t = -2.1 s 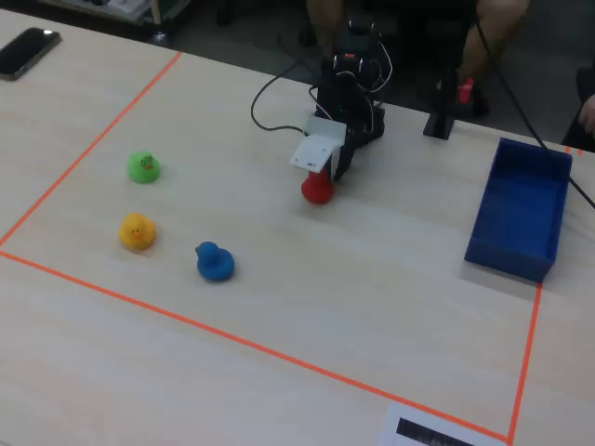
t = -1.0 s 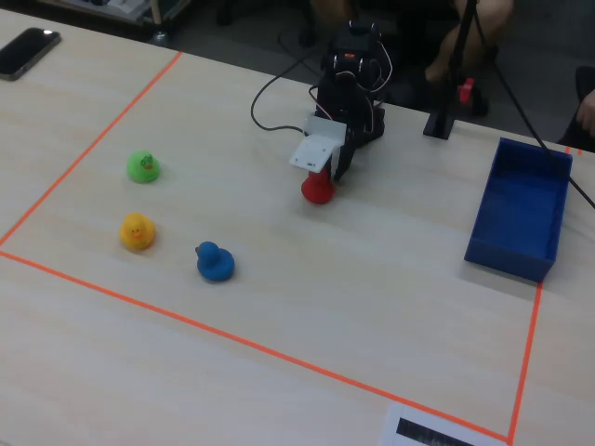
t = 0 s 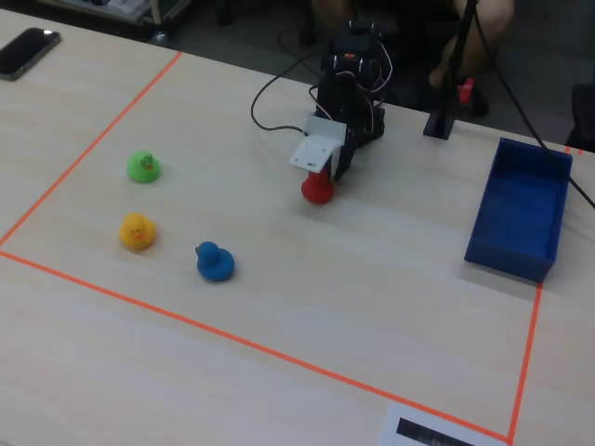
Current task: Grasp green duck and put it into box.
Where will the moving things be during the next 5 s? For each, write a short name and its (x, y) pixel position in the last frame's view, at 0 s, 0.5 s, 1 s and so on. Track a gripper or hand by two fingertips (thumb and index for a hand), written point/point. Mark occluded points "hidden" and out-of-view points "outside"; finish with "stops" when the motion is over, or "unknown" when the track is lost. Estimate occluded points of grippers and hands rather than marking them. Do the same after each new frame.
gripper: (329, 179)/(331, 179) (329, 179)/(331, 179) (329, 179)/(331, 179) (329, 179)/(329, 179) (323, 166)/(323, 166) (296, 131)/(296, 131) (168, 123)/(181, 140) (107, 125)/(116, 156) (122, 141)/(130, 172) (131, 156)/(137, 182) (128, 157)/(129, 162)

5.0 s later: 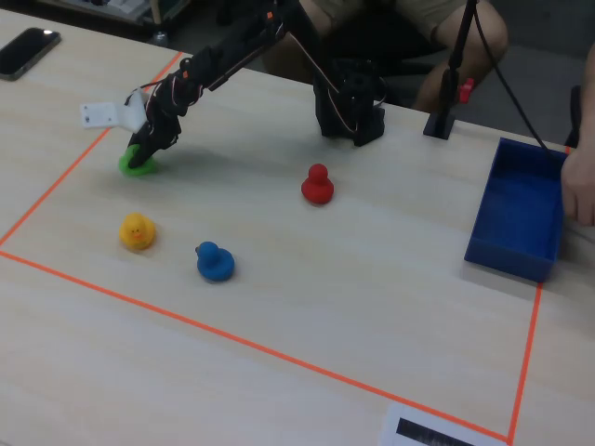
green duck: (136, 161) (258, 158) (381, 155) (466, 147) hidden hidden (508, 180) stops
human hand on the left: outside outside outside outside outside outside outside outside outside (141, 22)/(126, 30) (136, 26)/(135, 45)
gripper: (128, 157)/(129, 162) (165, 147)/(165, 151) (371, 163)/(377, 166) (488, 155)/(497, 155) (508, 167)/(516, 167) (501, 175)/(513, 173) (495, 156)/(534, 150) (362, 130)/(362, 130) (333, 153)/(333, 153) (312, 183)/(312, 183) (314, 184)/(314, 184)

